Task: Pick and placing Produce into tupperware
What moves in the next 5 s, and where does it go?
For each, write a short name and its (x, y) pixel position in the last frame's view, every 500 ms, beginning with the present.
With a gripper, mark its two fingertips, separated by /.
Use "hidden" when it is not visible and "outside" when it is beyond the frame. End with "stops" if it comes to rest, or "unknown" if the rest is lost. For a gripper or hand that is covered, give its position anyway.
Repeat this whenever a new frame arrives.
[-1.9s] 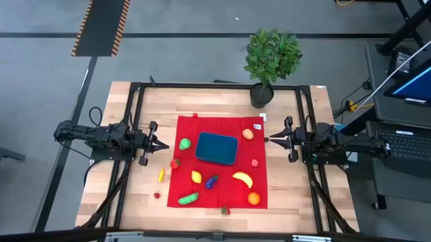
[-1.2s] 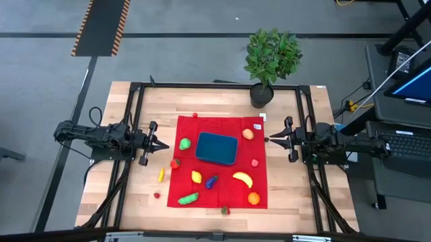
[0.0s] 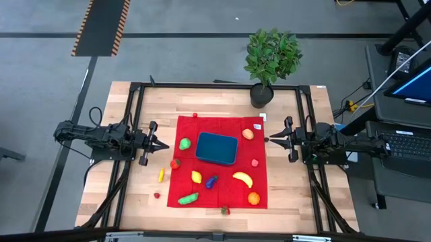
robot's left gripper: (169, 148)/(169, 148) (169, 148)/(169, 148) (169, 148)/(169, 148) (169, 148)/(169, 148) (169, 148)/(169, 148) (169, 148)/(169, 148) (170, 146)/(170, 146) (170, 126)/(170, 131) (166, 116)/(170, 123) (168, 118)/(170, 126) (171, 119)/(173, 125)
robot's right gripper: (270, 140)/(270, 137) (270, 140)/(270, 137) (270, 140)/(270, 137) (271, 140)/(270, 137) (271, 140)/(270, 137) (271, 140)/(270, 137) (270, 139)/(270, 136) (271, 132)/(272, 123) (272, 130)/(275, 116) (272, 129)/(275, 116) (276, 123)/(280, 109)

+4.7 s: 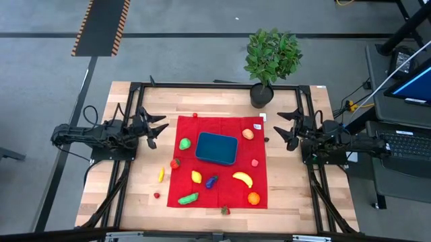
robot's left gripper: (167, 117)/(169, 124) (176, 119)/(178, 126) (186, 121)/(188, 128) (184, 123)/(186, 129) (184, 126)/(185, 131) (178, 128)/(180, 133) (178, 131)/(179, 135) stops
robot's right gripper: (275, 127)/(278, 113) (273, 120)/(278, 106) (270, 119)/(275, 104) (269, 132)/(273, 118) (267, 137)/(270, 124) (264, 141)/(267, 128) (264, 144)/(267, 131) (266, 147)/(268, 134) stops

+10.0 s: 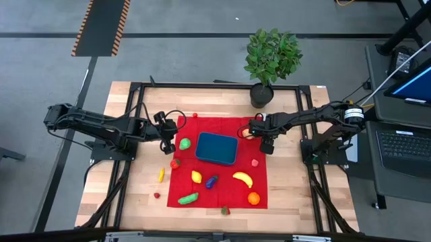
small dark berry: hidden hidden hidden hidden hidden hidden (264, 125) (264, 127) (263, 129) (260, 131) (252, 132)
robot's right gripper: (268, 140)/(269, 134) (268, 140)/(270, 136) (268, 141)/(270, 136) (269, 139)/(270, 136) (267, 135)/(269, 132) (264, 127)/(266, 123) (263, 126)/(264, 123) (263, 130)/(263, 126) (262, 133)/(262, 129) (260, 134)/(260, 130) (250, 133)/(250, 130)

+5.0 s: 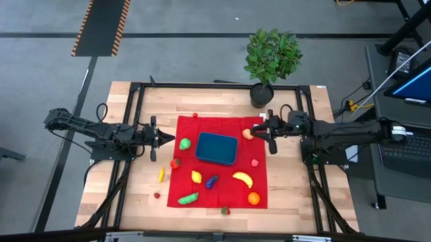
small dark berry: (252, 132) (242, 131) (232, 130) (232, 136) (232, 139) hidden hidden hidden hidden hidden hidden
robot's right gripper: (250, 133)/(250, 130) (236, 133)/(236, 129) (231, 133)/(231, 129) (231, 142)/(230, 138) (230, 143)/(230, 140) (228, 147)/(227, 143) (229, 148)/(229, 145) (230, 150)/(229, 146) (229, 152)/(228, 143) (225, 151)/(223, 140) (220, 145)/(220, 133)

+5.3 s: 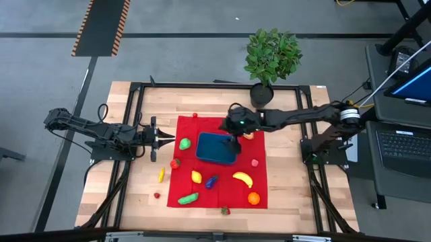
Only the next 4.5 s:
robot's left gripper: (175, 138)/(175, 140) (175, 136)/(175, 140) (175, 136)/(175, 141) (175, 131)/(176, 141) (175, 125)/(177, 134) (177, 117)/(181, 124) (182, 117)/(185, 125) (188, 114)/(190, 122) (191, 113)/(192, 121) (195, 110)/(197, 117)
robot's right gripper: (218, 142)/(219, 130) (235, 145)/(234, 133) (244, 145)/(243, 133) (244, 144)/(243, 133) (243, 137)/(245, 126) (243, 134)/(246, 123) stops

